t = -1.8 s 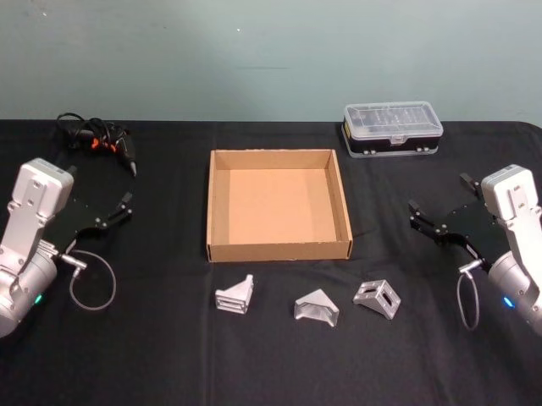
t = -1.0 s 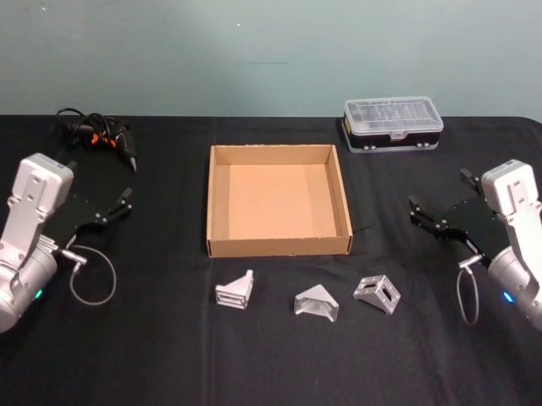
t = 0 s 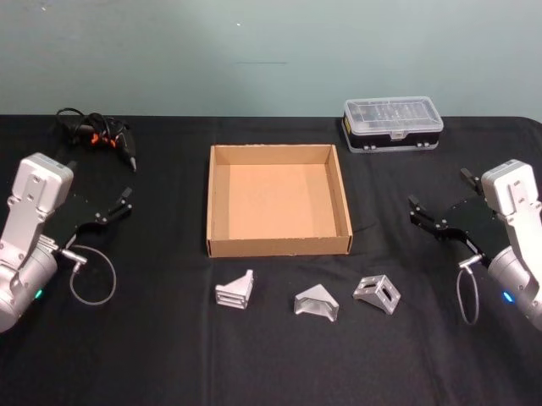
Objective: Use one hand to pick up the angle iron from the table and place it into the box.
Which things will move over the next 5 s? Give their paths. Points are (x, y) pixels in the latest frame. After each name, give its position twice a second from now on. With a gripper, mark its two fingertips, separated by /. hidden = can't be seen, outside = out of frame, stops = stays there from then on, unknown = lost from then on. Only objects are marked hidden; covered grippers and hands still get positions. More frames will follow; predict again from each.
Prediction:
slotted silver angle bracket: (378, 297) (378, 297) (378, 297) (378, 297) (378, 297) (378, 297) (378, 296) (377, 295) (377, 293) (378, 291) (366, 252)
robot's right gripper: (414, 201)/(462, 176) (414, 201)/(462, 176) (414, 201)/(462, 176) (414, 204)/(462, 177) (381, 264)/(421, 226) (369, 304)/(403, 266) (360, 303)/(393, 266) (359, 302)/(392, 266) (364, 295)/(386, 271) (368, 292)/(383, 275) (363, 260)/(380, 242)

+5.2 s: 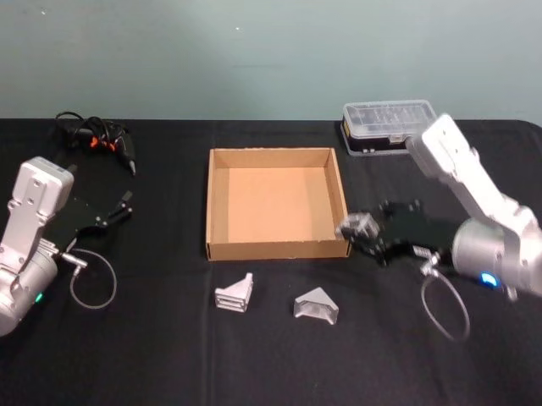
slotted silver angle bracket: (358, 228) (324, 183) (310, 187) (309, 192) (312, 206) stops
robot's right gripper: (349, 232)/(366, 213) (316, 188)/(332, 171) (295, 188)/(311, 173) (296, 195)/(311, 181) (291, 199)/(315, 176) (287, 201)/(320, 169) (304, 242)/(337, 204) (318, 317)/(347, 272) (309, 327)/(338, 284) (295, 320)/(325, 278) (291, 322)/(322, 282)

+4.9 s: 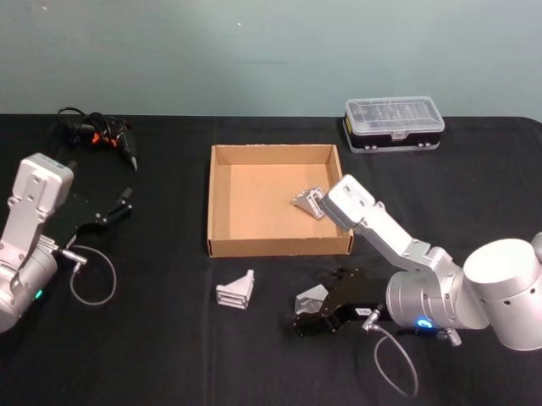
silver angle bracket: (317, 305) (317, 305) (317, 305) (316, 304) (315, 300) (307, 253) (295, 207) (283, 194) (277, 196) stops
robot's right gripper: (292, 322)/(322, 282) (286, 319)/(316, 280) (286, 317)/(315, 280) (293, 308)/(308, 288) (293, 308)/(308, 289) (287, 267)/(303, 247) (276, 207)/(291, 190) (262, 195)/(276, 180) (259, 195)/(274, 181) (253, 201)/(279, 176) (251, 204)/(282, 174)

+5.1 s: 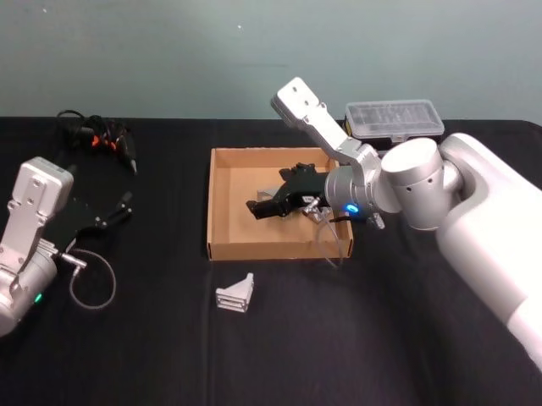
silver angle bracket: (235, 293) (235, 293) (235, 293) (235, 293) (235, 293) (235, 293) (235, 293) (235, 293) (235, 293) (234, 293) (231, 280)
robot's right gripper: (252, 204)/(282, 173) (262, 230)/(292, 192) (255, 277)/(282, 228) (241, 309)/(264, 258) (237, 319)/(260, 271) (235, 314)/(259, 266) (231, 312)/(255, 265) (228, 313)/(252, 267) (229, 311)/(250, 270) (233, 302)/(246, 278) (231, 299)/(244, 273)

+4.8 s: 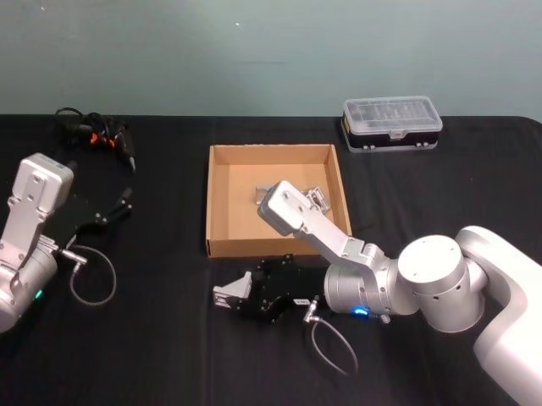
silver angle bracket: (234, 293) (227, 261) (245, 202) (246, 188) (237, 198) (234, 204) (238, 211) (240, 215) stops
robot's right gripper: (233, 302)/(246, 277) (227, 272)/(241, 246) (246, 198)/(261, 175) (247, 188)/(263, 167) (234, 204)/(248, 184) (233, 213)/(248, 192) (229, 218)/(251, 187) (227, 221)/(253, 183) (232, 208)/(261, 168) (262, 201)/(299, 163) (282, 197)/(324, 161)

